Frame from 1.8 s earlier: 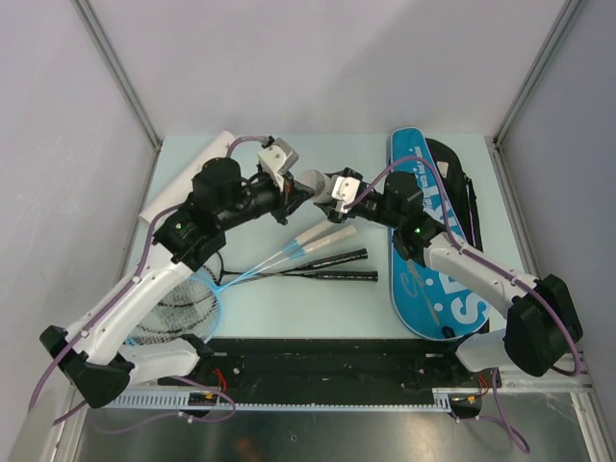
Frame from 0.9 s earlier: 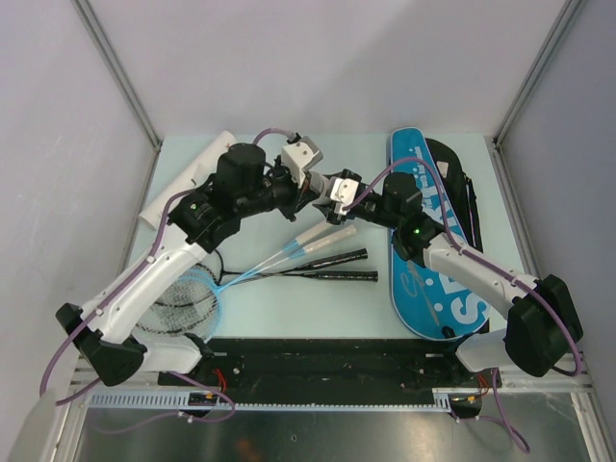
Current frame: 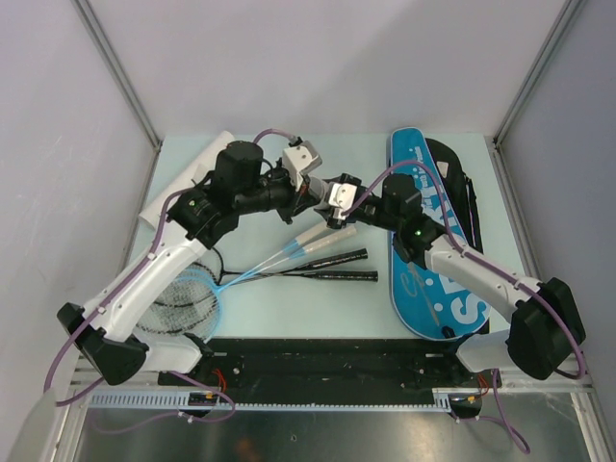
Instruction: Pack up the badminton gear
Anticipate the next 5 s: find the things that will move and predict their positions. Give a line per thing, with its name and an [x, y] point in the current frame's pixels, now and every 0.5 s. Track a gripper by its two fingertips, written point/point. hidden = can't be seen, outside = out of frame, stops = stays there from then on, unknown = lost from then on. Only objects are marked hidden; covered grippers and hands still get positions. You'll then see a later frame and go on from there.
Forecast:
white shuttlecock tube: [346, 202] [344, 208] [342, 214] [342, 213] [342, 212] [342, 212] [342, 213] [342, 213] [343, 218] [344, 228] [343, 236]
robot's left gripper: [321, 201]/[321, 201] [323, 213]/[323, 213] [319, 217]/[319, 217] [302, 198]/[302, 198] [307, 206]/[307, 206] [314, 211]/[314, 211] [313, 213]/[313, 213] [315, 216]/[315, 216] [317, 221]/[317, 221] [319, 234]/[321, 238] [317, 243]/[322, 247]
robot's right gripper: [314, 207]/[320, 183] [315, 215]/[321, 191] [312, 219]/[317, 195] [306, 221]/[311, 196] [306, 217]/[312, 193] [306, 217]/[312, 192] [306, 218]/[311, 193] [306, 218]/[311, 194] [307, 222]/[311, 198] [312, 235]/[315, 210] [313, 241]/[317, 217]

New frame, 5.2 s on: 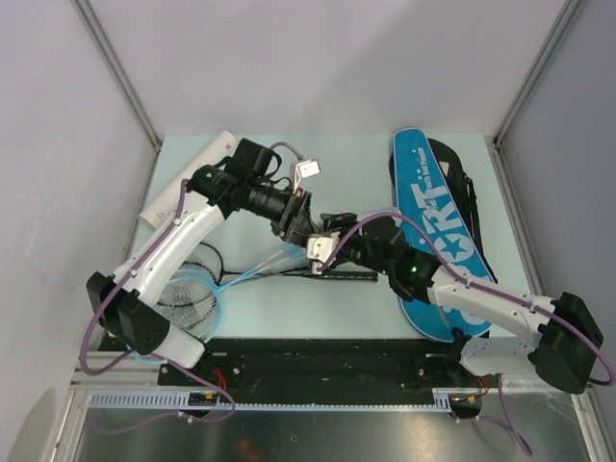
white shuttlecock tube: [342, 239] [344, 232] [346, 218] [346, 214] [346, 200] [337, 196] [323, 198] [308, 200] [300, 204] [301, 207] [303, 209]
robot's left gripper: [316, 243]/[323, 248] [306, 228]/[316, 235] [290, 191]/[307, 204] [236, 172]/[266, 193] [306, 190]/[326, 216] [329, 179]/[350, 205] [334, 182]/[351, 201] [312, 182]/[333, 200] [287, 192]/[307, 211] [286, 200]/[304, 221] [287, 202]/[304, 222]
robot's right gripper: [314, 242]/[317, 218] [307, 235]/[314, 211] [304, 216]/[314, 190] [311, 194]/[327, 173] [332, 156]/[355, 142] [332, 153]/[353, 142] [326, 155]/[346, 145] [334, 179]/[363, 162] [370, 150]/[384, 145] [338, 162]/[345, 159] [356, 161]/[363, 158]

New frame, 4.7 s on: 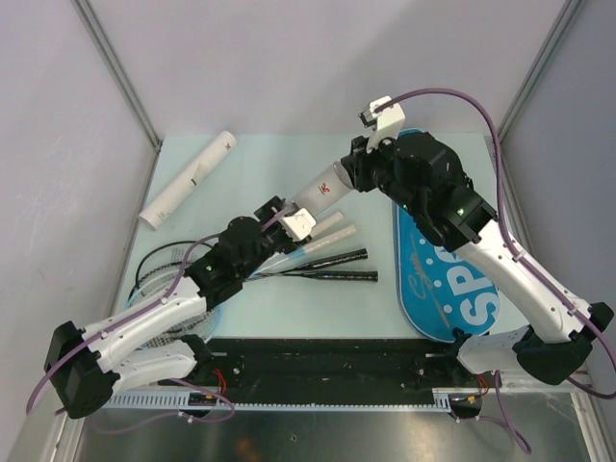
white shuttlecock tube: [303, 208] [303, 209] [303, 211] [301, 213] [302, 221] [304, 226] [304, 229] [304, 231] stops
clear plastic tube lid: hidden hidden hidden [375, 167] [367, 188] [354, 200] [345, 206] [344, 210] [344, 213] [343, 217] [337, 218]
robot's left gripper: [286, 201]/[304, 222] [287, 202]/[304, 222] [288, 203]/[306, 224] [289, 205]/[307, 225] [296, 208]/[314, 230] [300, 213]/[316, 236] [297, 214]/[313, 237] [296, 218]/[311, 241] [296, 219]/[311, 242] [297, 223]/[312, 246] [293, 225]/[308, 248]
robot's right gripper: [344, 158]/[350, 155] [354, 167]/[361, 164] [351, 171]/[355, 169] [370, 166]/[370, 166] [380, 178]/[380, 178] [360, 191]/[360, 191] [353, 193]/[353, 193] [349, 202]/[350, 202] [347, 205]/[355, 200] [336, 215]/[349, 204] [326, 217]/[340, 206]

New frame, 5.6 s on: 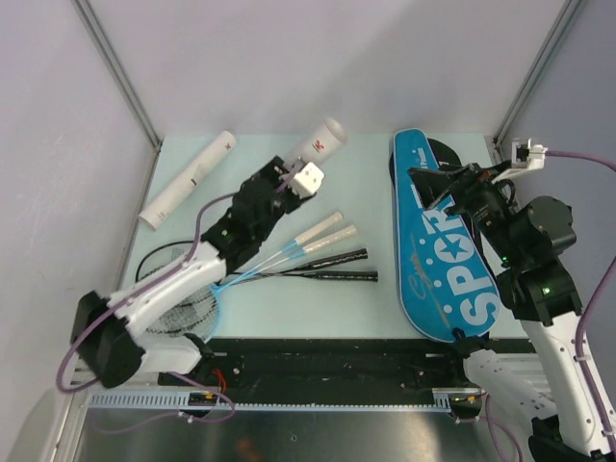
white shuttlecock tube: [292, 166] [251, 184] [246, 182] [227, 177] [225, 177] [230, 179] [233, 182] stops
clear plastic tube lid: [335, 130] [294, 154] [287, 150] hidden [273, 141] [277, 143] [280, 146] stops
blue racket bag: [440, 244] [440, 244] [440, 244] [440, 244] [431, 248] [421, 251] [418, 252] [420, 245] [428, 226] [437, 207] [438, 194]
robot's left gripper: [276, 163]/[296, 181] [245, 173]/[256, 191] [240, 170]/[251, 186] [241, 155]/[262, 173] [389, 166]/[412, 184] [387, 237]/[401, 246] [389, 244]/[399, 249] [407, 243]/[418, 249] [412, 205]/[433, 220] [399, 233]/[414, 264] [388, 215]/[396, 231]
robot's right gripper: [409, 166]/[437, 164] [386, 213]/[415, 216] [407, 214]/[433, 228] [454, 213]/[478, 230] [446, 235]/[466, 250] [444, 240]/[455, 252] [441, 249]/[448, 257] [442, 230]/[442, 230] [457, 208]/[457, 208] [452, 186]/[452, 186] [443, 181]/[443, 181]

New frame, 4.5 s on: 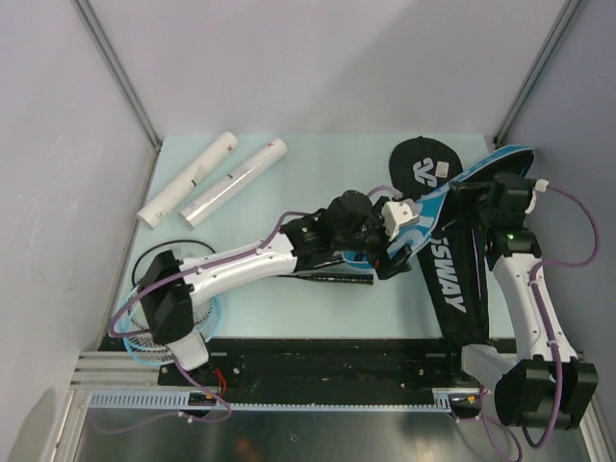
blue racket bag: [438, 205] [438, 193] [410, 187] [405, 187] [400, 188] [395, 188] [387, 181] [378, 179] [372, 179] stops
robot's left gripper: [396, 233]/[410, 265] [388, 215]/[394, 227] [357, 185]/[357, 185] [341, 188]/[341, 188] [336, 185]/[336, 185] [331, 180]/[331, 180] [299, 139]/[323, 153] [314, 179]/[333, 167] [324, 194]/[334, 176] [323, 187]/[330, 164] [323, 185]/[329, 163]
robot's right gripper: [452, 184]/[452, 184] [444, 180]/[444, 180] [419, 183]/[432, 194] [417, 186]/[435, 181] [405, 195]/[421, 184] [395, 193]/[403, 185] [370, 179]/[370, 179] [354, 168]/[354, 168] [353, 169]/[353, 169] stops

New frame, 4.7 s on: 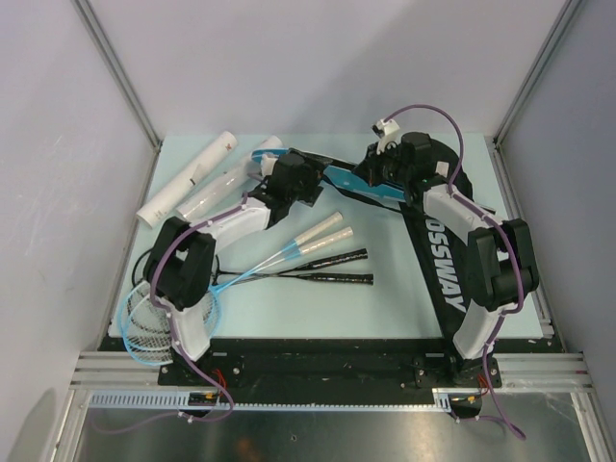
blue racket bag: [372, 180] [374, 184] [376, 189] [377, 198] [378, 199] [379, 198] [379, 201] [379, 201] [379, 192] [379, 191] [372, 162]
robot's left gripper: [322, 187]/[329, 161] [325, 178]/[327, 168] [333, 167]/[333, 167] [334, 176]/[334, 176] [333, 176]/[333, 176] [333, 179]/[333, 179] [332, 182]/[333, 179] [345, 195]/[352, 181] [342, 206]/[352, 187] [352, 193]/[358, 181] [358, 183]/[358, 183]
robot's right gripper: [353, 171]/[353, 171] [350, 175]/[350, 175] [349, 190]/[372, 178] [376, 197]/[395, 187] [371, 199]/[384, 189] [370, 193]/[381, 184] [371, 189]/[371, 189] [368, 184]/[368, 184] [375, 175]/[375, 175] [371, 175]/[371, 175] [386, 167]/[386, 167]

